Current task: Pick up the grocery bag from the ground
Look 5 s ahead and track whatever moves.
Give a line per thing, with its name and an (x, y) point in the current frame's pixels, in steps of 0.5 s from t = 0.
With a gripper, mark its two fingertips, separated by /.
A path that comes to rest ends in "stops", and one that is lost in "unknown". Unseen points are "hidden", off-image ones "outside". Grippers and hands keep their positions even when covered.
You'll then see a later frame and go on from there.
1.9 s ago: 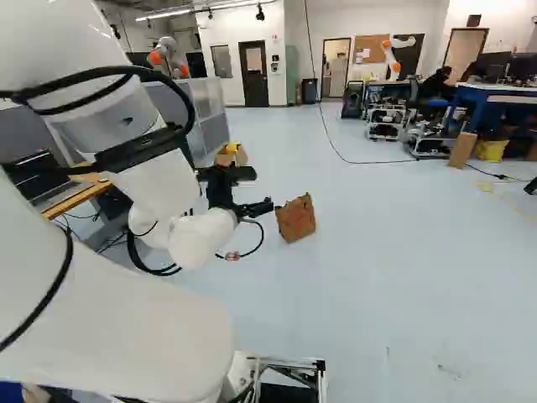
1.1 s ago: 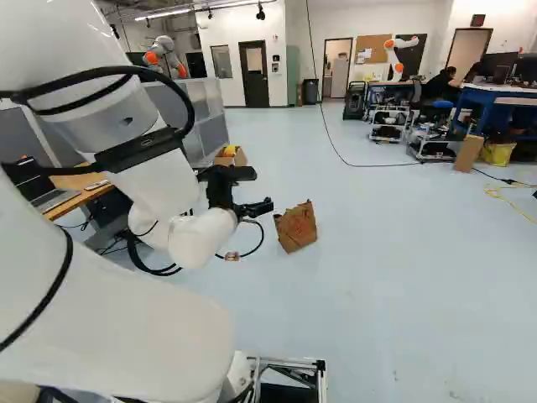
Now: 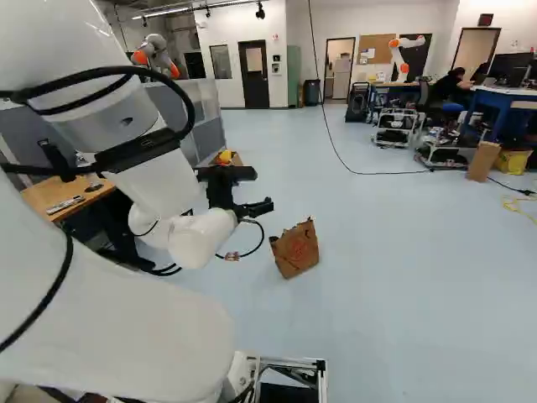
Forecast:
brown paper grocery bag: (295, 249) (287, 261) (279, 275) (274, 289) stops
robot's right gripper: (232, 199)/(269, 200) (232, 199)/(269, 200) (232, 199)/(269, 200) (234, 196)/(270, 196) (237, 189)/(272, 189) (242, 181)/(274, 181) (246, 197)/(276, 198) (247, 223)/(276, 223) (249, 234)/(277, 235) (251, 241)/(276, 251) (256, 248)/(274, 266)

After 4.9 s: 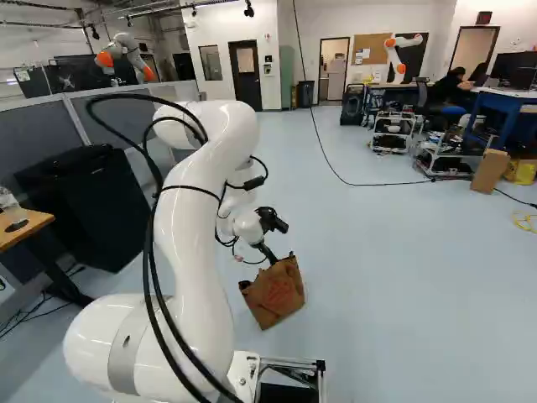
brown paper grocery bag: (274, 292) (274, 292) (274, 292) (274, 292) (272, 292) (270, 287) (268, 280) (266, 271) (266, 262) (265, 253) (264, 245)
robot's right gripper: (255, 246)/(274, 264) (257, 255)/(274, 273) (258, 265)/(275, 282) (259, 271)/(276, 288) (264, 277)/(271, 284) (267, 279)/(268, 280) (266, 271)/(267, 272) (265, 262)/(266, 263) (264, 253)/(265, 254) (263, 242)/(264, 243) (262, 231)/(263, 232)

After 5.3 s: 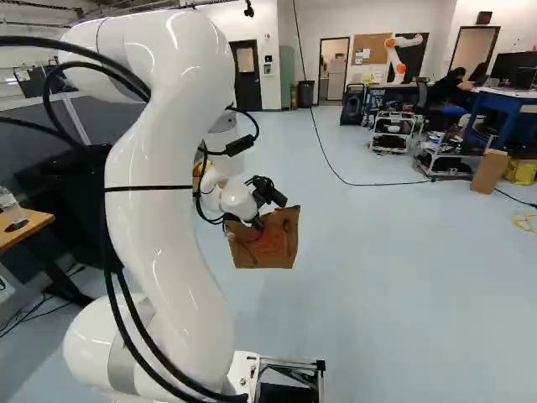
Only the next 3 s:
brown paper grocery bag: (263, 239) (263, 236) (262, 229) (262, 221) (263, 215) (265, 212) (267, 212)
robot's right gripper: (262, 228)/(263, 229) (261, 225)/(262, 226) (260, 219)/(261, 220) (258, 210)/(259, 211) (255, 203)/(256, 203) (252, 199)/(254, 199) (251, 198)/(253, 198)

